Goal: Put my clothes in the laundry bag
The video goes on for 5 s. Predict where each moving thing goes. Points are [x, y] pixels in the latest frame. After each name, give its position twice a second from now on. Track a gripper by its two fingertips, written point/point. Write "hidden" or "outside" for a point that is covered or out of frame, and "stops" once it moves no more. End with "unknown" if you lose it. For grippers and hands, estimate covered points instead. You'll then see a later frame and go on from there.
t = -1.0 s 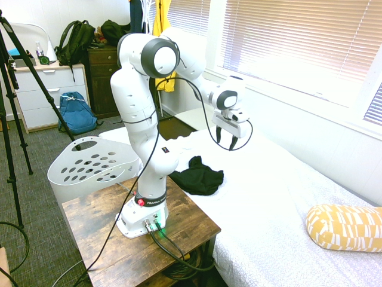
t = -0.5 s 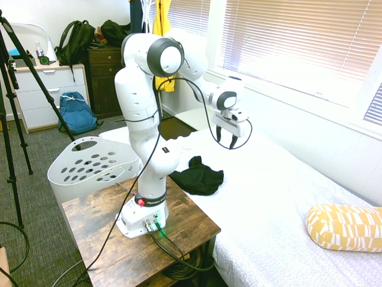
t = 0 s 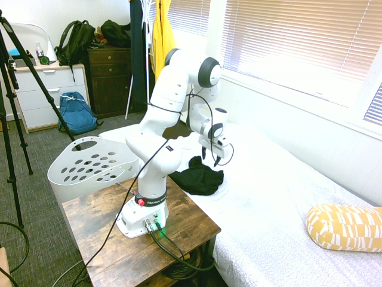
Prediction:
black garment: [198, 178] [198, 178] [198, 178] [197, 178] [197, 177] [192, 172] [167, 144] [142, 117] [119, 113] [100, 146] [96, 154]
gripper: [217, 162]/[207, 155] [206, 184]/[196, 177] [204, 187]/[196, 181] [203, 187]/[199, 184] [201, 184]/[201, 183] [207, 168]/[206, 167] [201, 129]/[201, 129] [167, 75]/[166, 75] [106, 81]/[106, 81] [94, 131]/[93, 131] [100, 133]/[100, 133]

